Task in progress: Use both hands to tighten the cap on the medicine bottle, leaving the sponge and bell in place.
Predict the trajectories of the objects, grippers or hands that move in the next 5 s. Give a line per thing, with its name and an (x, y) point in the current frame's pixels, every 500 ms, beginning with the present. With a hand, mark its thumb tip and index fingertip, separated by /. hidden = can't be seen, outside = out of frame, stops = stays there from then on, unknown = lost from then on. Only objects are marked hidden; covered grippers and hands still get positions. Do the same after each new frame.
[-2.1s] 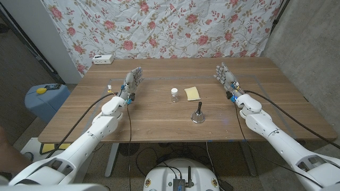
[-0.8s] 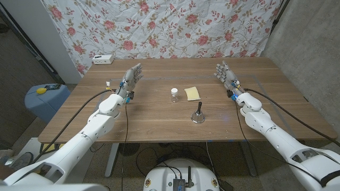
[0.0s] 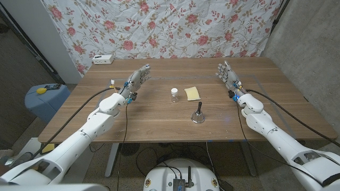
left robot hand: (149, 67)/(148, 64) (157, 72)/(154, 65) (163, 77)/(159, 67) (167, 81)/(163, 69) (168, 84)/(164, 69) (169, 88)/(164, 72) (169, 92)/(164, 74) (169, 94)/(164, 76) (172, 96)/(166, 78) (174, 97)/(167, 80) (176, 98)/(168, 81)

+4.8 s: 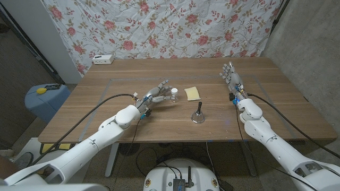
right robot hand: (231, 62)/(224, 65) (232, 62)/(226, 65) (234, 62)/(227, 64) (235, 62)/(229, 64) (236, 62)/(230, 65) stops

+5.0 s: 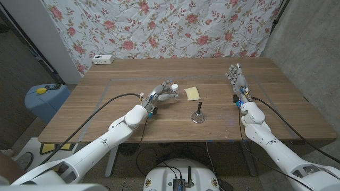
clear medicine bottle with white cap: (175, 91) (177, 89) (178, 88) (181, 86) (182, 84) (185, 83) (187, 82) (190, 81) (193, 80) (196, 80) (198, 80)
left robot hand: (178, 95)/(172, 81) (179, 93)/(173, 79) (181, 91)/(174, 77) (183, 90)/(177, 75) (185, 88)/(179, 74) (188, 87)/(182, 73) (191, 85)/(185, 72) (193, 83)/(187, 70) (196, 83)/(191, 70) (199, 83)/(194, 69) (201, 83)/(197, 69)
right robot hand: (238, 63)/(231, 65) (236, 63)/(229, 65) (234, 62)/(228, 65) (233, 61)/(226, 64) (231, 60)/(224, 63) (225, 59)/(220, 62) (220, 58)/(217, 61) (217, 57)/(216, 60) (214, 58)/(216, 59) (211, 61)/(214, 59) (208, 64)/(212, 58)

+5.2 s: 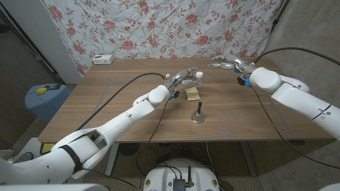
right robot hand: (207, 66)/(211, 58) (205, 68)/(210, 60) (204, 70)/(208, 62) (203, 72)/(206, 63) (202, 74)/(206, 64) (202, 75)/(205, 66) (202, 76)/(205, 67) (202, 77)/(205, 68) (202, 78)/(204, 70) (201, 78)/(204, 72) (202, 78)/(204, 73)

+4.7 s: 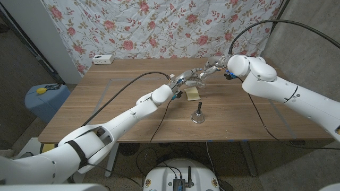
right robot hand: (201, 78)/(203, 72) (202, 78)/(204, 73) (202, 79)/(204, 73) (202, 79)/(205, 73) (201, 79)/(205, 74) (201, 79)/(206, 74) (199, 79)/(206, 74) (198, 79)/(206, 75) (197, 77)/(206, 75) (196, 76)/(206, 75) (195, 75)/(207, 73)

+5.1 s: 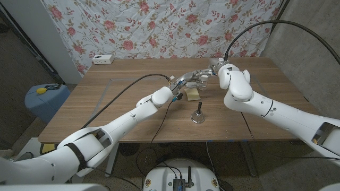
right robot hand: (195, 74)/(207, 73) (197, 75)/(207, 72) (199, 76)/(206, 72) (200, 77)/(206, 72) (202, 79)/(205, 72) (204, 80)/(205, 73) (204, 81)/(205, 74) (204, 81)/(206, 75) (203, 81)/(206, 75) stops

